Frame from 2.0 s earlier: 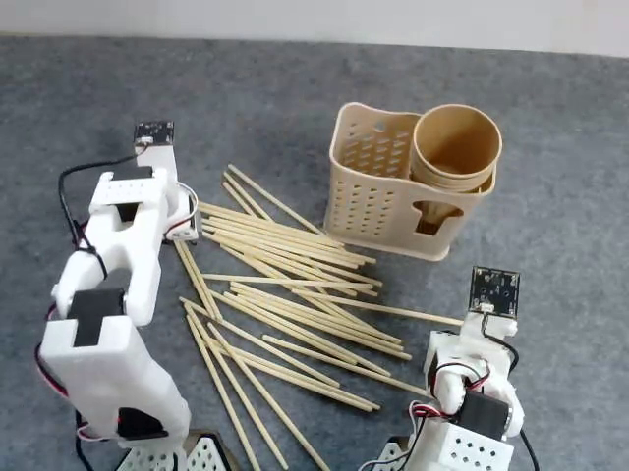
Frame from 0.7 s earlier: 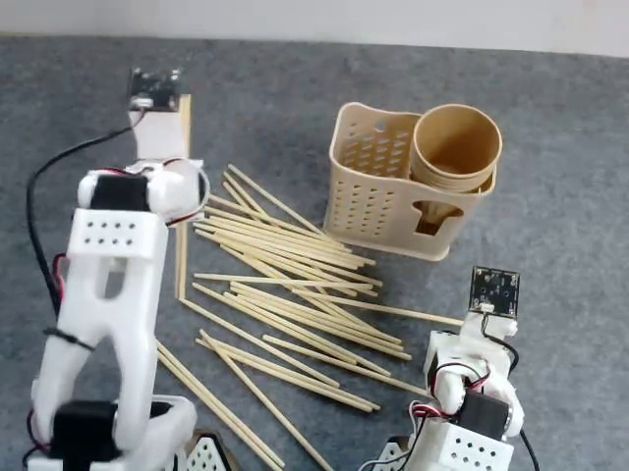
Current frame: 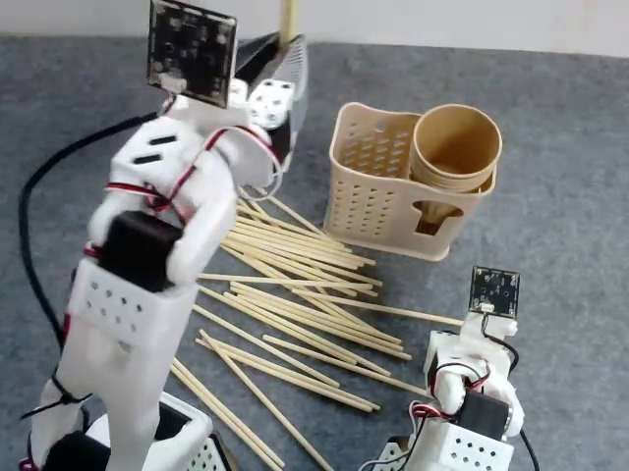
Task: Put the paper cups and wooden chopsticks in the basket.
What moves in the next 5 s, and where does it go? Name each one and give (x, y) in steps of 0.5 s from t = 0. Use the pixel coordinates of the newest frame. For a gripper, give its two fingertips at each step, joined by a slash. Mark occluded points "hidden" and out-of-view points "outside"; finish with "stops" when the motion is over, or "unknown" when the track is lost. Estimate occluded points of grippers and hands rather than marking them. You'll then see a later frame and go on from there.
wooden chopstick: (285, 47) (333, 62) (369, 85) (360, 135) (359, 152) stops
wooden chopstick: (291, 47) (338, 61) (377, 79) (381, 113) (383, 177) (385, 189) stops
left gripper: (301, 37)/(280, 34) (348, 55)/(330, 52) (384, 73)/(367, 70) (375, 92)/(356, 92) (344, 109)/(322, 109) (281, 206)/(259, 195) (224, 279)/(202, 269) (141, 316)/(118, 313) (132, 355)/(110, 356) (129, 359)/(107, 362) (128, 361)/(106, 364)
right gripper: (438, 363)/(456, 367) (438, 363)/(456, 367) (438, 363)/(456, 367) (438, 363)/(456, 367) (438, 363)/(456, 367) (441, 363)/(458, 368) (441, 363)/(459, 368) (430, 320)/(450, 320) (366, 324)/(384, 314) (286, 364)/(301, 348) (254, 394)/(268, 376)

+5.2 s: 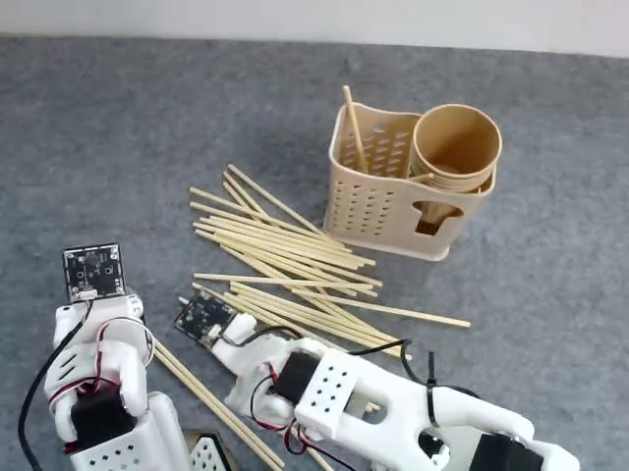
wooden chopstick: (267, 402) (270, 402) (276, 370) (284, 329) (301, 283) (355, 219) (410, 154) (438, 108) (426, 87) (415, 67) (406, 77)
right gripper: (255, 403)/(268, 385) (262, 401)/(269, 393) (270, 367)/(277, 361) (278, 325)/(286, 320) (294, 279)/(303, 275) (343, 216)/(353, 215) (391, 153)/(403, 155) (419, 105)/(431, 108) (415, 77)/(427, 80) (411, 49)/(424, 52) (400, 64)/(412, 67)

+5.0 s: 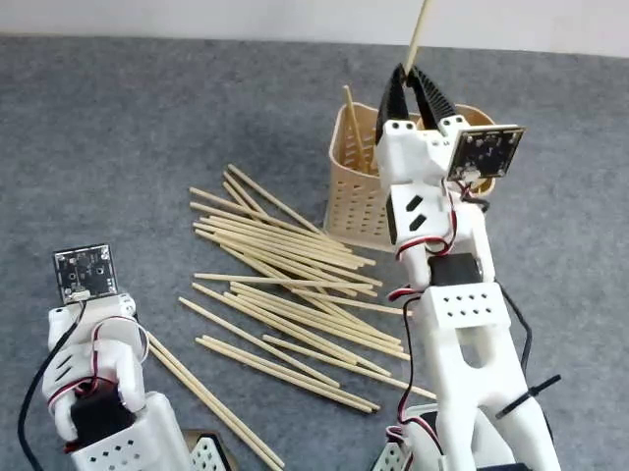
wooden chopstick: (406, 77) (389, 151) stops
wooden chopstick: (259, 341) (259, 341) (259, 341) (259, 341) (259, 341) (260, 344) (264, 330) (272, 292) (296, 239) (345, 157) (405, 110)
wooden chopstick: (291, 372) (291, 372) (291, 372) (291, 372) (291, 372) (286, 381) (282, 391) stops
wooden chopstick: (284, 375) (284, 375) (284, 375) (284, 375) (284, 375) (276, 389) (267, 403) stops
right gripper: (400, 64)/(412, 67) (400, 95)/(429, 90) (329, 224)/(352, 212) (258, 353)/(275, 334) (252, 357)/(268, 336) (253, 353)/(264, 339) (258, 329)/(265, 323) (265, 289)/(273, 284) (289, 235)/(299, 233) (338, 152)/(350, 152) (398, 99)/(411, 102)

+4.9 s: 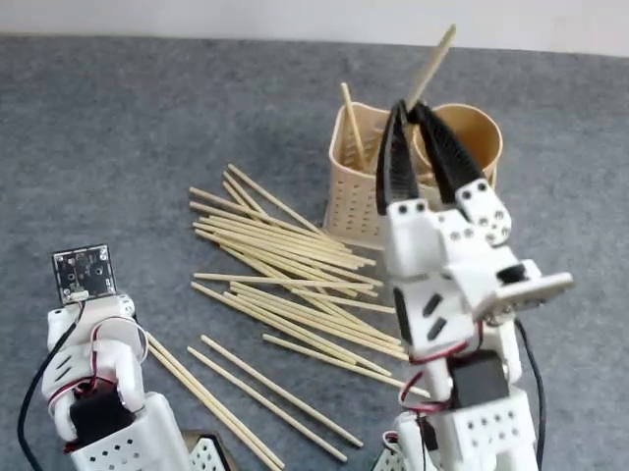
wooden chopstick: (408, 112) (392, 101) (388, 146) stops
wooden chopstick: (282, 391) (282, 391) (282, 391) (282, 391) (282, 391) (282, 391) (282, 385) (283, 376) (284, 357) (289, 296) (328, 222)
right gripper: (401, 101)/(415, 104) (386, 91)/(398, 94) (379, 91)/(406, 84) (355, 129)/(380, 121) (272, 249)/(289, 240) (262, 350)/(277, 334) (261, 383)/(273, 366) (264, 370)/(274, 359) (269, 347)/(276, 340) (276, 281)/(285, 276) (317, 206)/(328, 204)

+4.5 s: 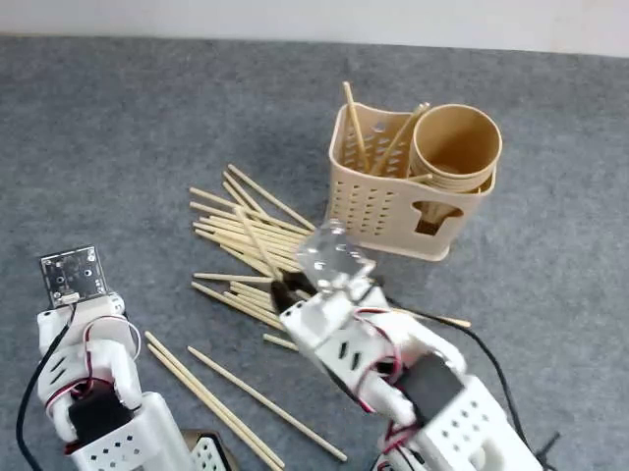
wooden chopstick: (289, 296) (328, 222) (366, 148) (405, 75) (393, 92) (385, 112) (379, 132) (374, 153) stops
right gripper: (276, 281)/(285, 276) (317, 206)/(328, 204) (358, 131)/(370, 132) (399, 57)/(413, 60) (388, 79)/(400, 82) (366, 114)/(381, 114) (337, 158)/(359, 152) (308, 202)/(336, 189) (280, 264)/(305, 248) (252, 326)/(273, 307) (230, 376)/(248, 354)

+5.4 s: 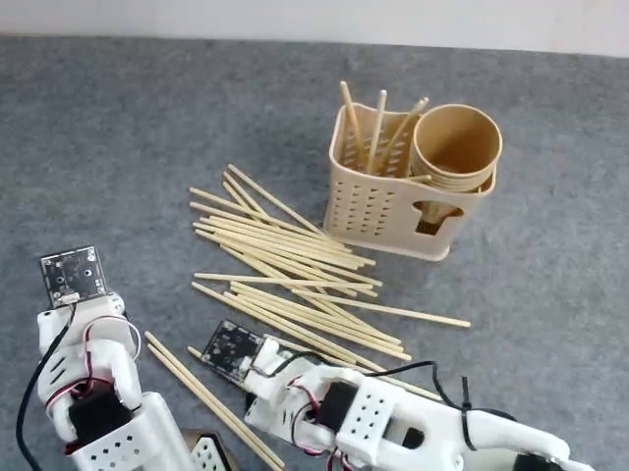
wooden chopstick: (267, 403) (267, 403) (288, 401) (293, 373) (286, 329) (279, 284) (337, 155) (355, 131) (358, 140) (362, 148) (362, 151)
right gripper: (248, 400)/(262, 379) (258, 405)/(266, 392) (275, 398)/(282, 389) (279, 366)/(286, 360) (275, 318)/(282, 313) (270, 271)/(279, 266) (334, 144)/(345, 146) (360, 107)/(376, 108) (373, 97)/(394, 97) (386, 86)/(412, 85) (333, 170)/(358, 161)

